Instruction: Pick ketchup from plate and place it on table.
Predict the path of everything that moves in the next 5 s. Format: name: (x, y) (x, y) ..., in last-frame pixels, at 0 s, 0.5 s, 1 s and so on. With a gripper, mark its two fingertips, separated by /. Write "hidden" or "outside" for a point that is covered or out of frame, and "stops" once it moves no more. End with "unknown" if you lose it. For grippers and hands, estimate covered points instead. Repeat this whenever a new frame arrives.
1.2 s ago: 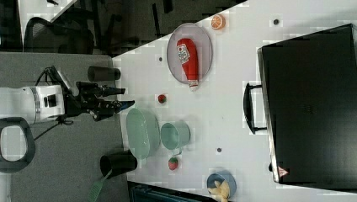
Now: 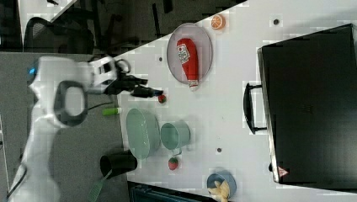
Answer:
red ketchup bottle: (189, 61) (189, 61) (189, 61) (189, 61) (189, 61) (185, 59) (175, 56) (155, 56) (158, 74) (182, 99) (208, 118)
black two-finger gripper: (163, 93)/(148, 82) (179, 77)/(168, 72) (189, 65)/(181, 62) (193, 63)/(186, 61) (197, 62)/(190, 60) (195, 61)/(188, 59) (186, 59)/(178, 57) (168, 58)/(160, 57) (171, 79)/(161, 76) (194, 105)/(184, 102) (218, 126)/(208, 121)

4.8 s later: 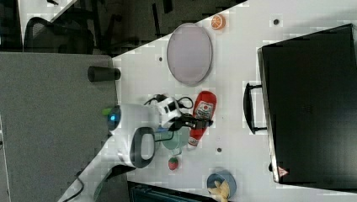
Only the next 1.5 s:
red ketchup bottle: (203, 116) (212, 121) (216, 123) (216, 123)
black two-finger gripper: (213, 123)/(204, 119) (214, 124)/(203, 118) (197, 115)/(180, 104) (142, 124)/(125, 104)

